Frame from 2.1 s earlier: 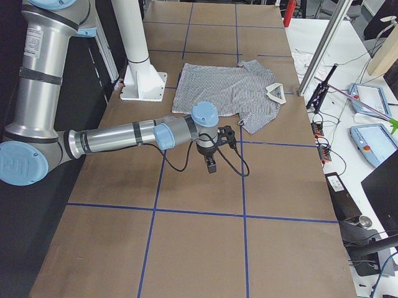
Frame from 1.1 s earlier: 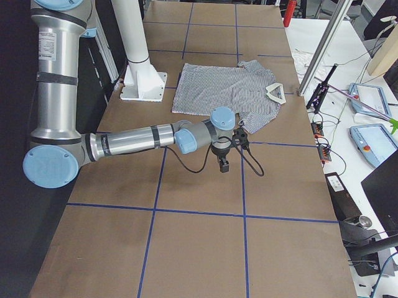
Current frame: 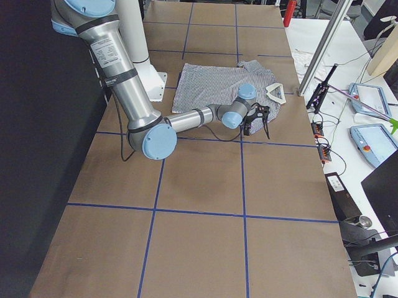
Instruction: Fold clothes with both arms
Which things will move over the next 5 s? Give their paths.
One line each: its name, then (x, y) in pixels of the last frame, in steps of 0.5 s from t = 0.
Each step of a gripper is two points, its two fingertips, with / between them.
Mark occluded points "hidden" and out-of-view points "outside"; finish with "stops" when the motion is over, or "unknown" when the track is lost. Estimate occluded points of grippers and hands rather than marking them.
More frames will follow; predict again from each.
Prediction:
robot's left gripper: outside outside outside outside outside outside (231, 2)/(227, 6) (243, 25)/(243, 30) (254, 44)/(256, 49) (256, 56)/(257, 60) (255, 59)/(256, 62)
robot's right gripper: (250, 122)/(248, 135) (253, 124)/(251, 135) (254, 130)/(252, 133) (255, 121)/(255, 121) (257, 97)/(257, 97) (262, 93)/(262, 94) (270, 91)/(267, 98) (270, 91)/(267, 103) (260, 92)/(257, 106) (252, 93)/(249, 107) (251, 93)/(248, 107)

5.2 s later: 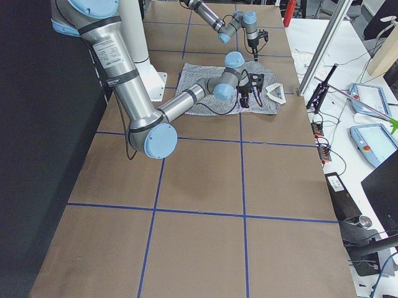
robot's left gripper: (256, 60)/(256, 62) (258, 63)/(258, 63) (253, 73)/(253, 73) (253, 80)/(253, 80) (247, 73)/(250, 76) (232, 62)/(234, 64) (229, 61)/(232, 63) (229, 61)/(231, 63) (229, 62)/(231, 64) (229, 62)/(231, 64) (216, 61)/(218, 64)
robot's right gripper: (251, 93)/(248, 107) (250, 94)/(247, 108) (249, 95)/(246, 108) (249, 96)/(246, 109) (246, 93)/(243, 106) (214, 83)/(208, 95) (185, 94)/(177, 103) (174, 106)/(167, 113) (174, 109)/(169, 113) (174, 112)/(174, 112) (175, 108)/(175, 108)

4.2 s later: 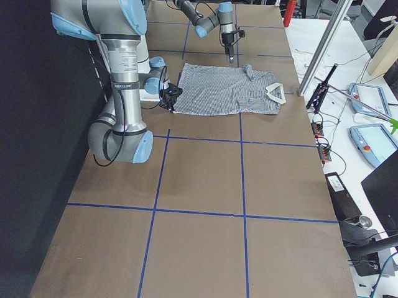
striped polo shirt: (226, 90) (226, 90) (226, 90) (226, 90) (226, 90) (226, 90) (224, 89) (218, 89) (222, 89) (226, 90) (234, 90)
robot's left gripper: (229, 62)/(231, 64) (227, 61)/(229, 64) (200, 61)/(203, 64) (186, 63)/(188, 67) (183, 64)/(185, 68) (183, 65)/(184, 66) (182, 64)/(182, 64) (168, 61)/(168, 61) (172, 60)/(172, 60) (206, 60)/(206, 60) (233, 56)/(233, 56)
robot's right gripper: (173, 111)/(172, 113) (175, 111)/(175, 111) (175, 107)/(175, 107) (174, 106)/(173, 106) (173, 106)/(172, 106) (172, 106)/(172, 106) (171, 106)/(171, 106) (163, 107)/(163, 107) (168, 101)/(168, 101) (199, 97)/(199, 97) (236, 101)/(236, 101)

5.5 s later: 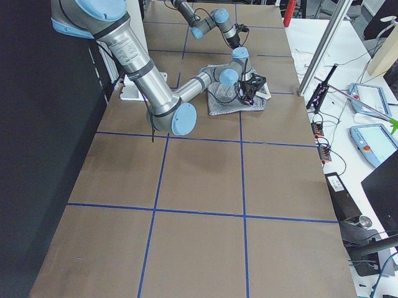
striped polo shirt: (237, 90) (237, 90) (237, 90) (237, 90) (237, 90) (237, 90) (237, 90) (237, 90) (233, 91) (229, 92) (208, 97)
robot's right gripper: (252, 104)/(252, 104) (256, 108)/(256, 108) (255, 105)/(251, 110) (243, 102)/(238, 110) (233, 104)/(227, 113) (222, 106)/(215, 114) (217, 108)/(211, 116) (215, 111)/(211, 116) (213, 112)/(212, 113) (201, 110)/(201, 110) (163, 101)/(163, 101)

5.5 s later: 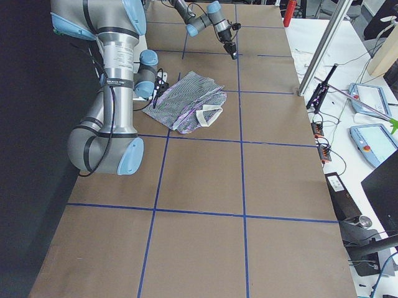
striped polo shirt: (186, 102) (186, 102) (186, 102) (186, 102) (187, 102) (201, 97) (216, 92) (219, 91) stops
robot's left gripper: (234, 60)/(235, 60) (207, 63)/(210, 63) (192, 66)/(195, 68) (188, 73)/(191, 75) (193, 73)/(193, 73) (218, 65)/(218, 65) (249, 72)/(249, 72) (250, 66)/(252, 66) (236, 55)/(238, 56) stops
robot's right gripper: (152, 96)/(148, 99) (178, 90)/(168, 100) (182, 94)/(171, 105) (179, 97)/(169, 107) (178, 97)/(168, 108) (179, 96)/(168, 107) (182, 94)/(172, 105) (195, 89)/(185, 100) (204, 82)/(196, 92) (204, 85)/(199, 94) (201, 93)/(197, 101)

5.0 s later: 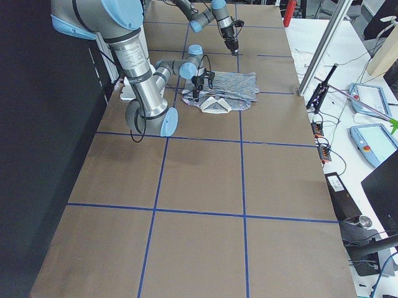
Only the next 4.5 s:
robot's right gripper: (201, 93)/(197, 101) (197, 105)/(194, 114) (195, 110)/(192, 120) (192, 98)/(186, 108) (188, 96)/(180, 105) (193, 98)/(185, 106) (193, 101)/(186, 108) (192, 105)/(187, 109) (190, 106)/(189, 107) (188, 102)/(187, 103)

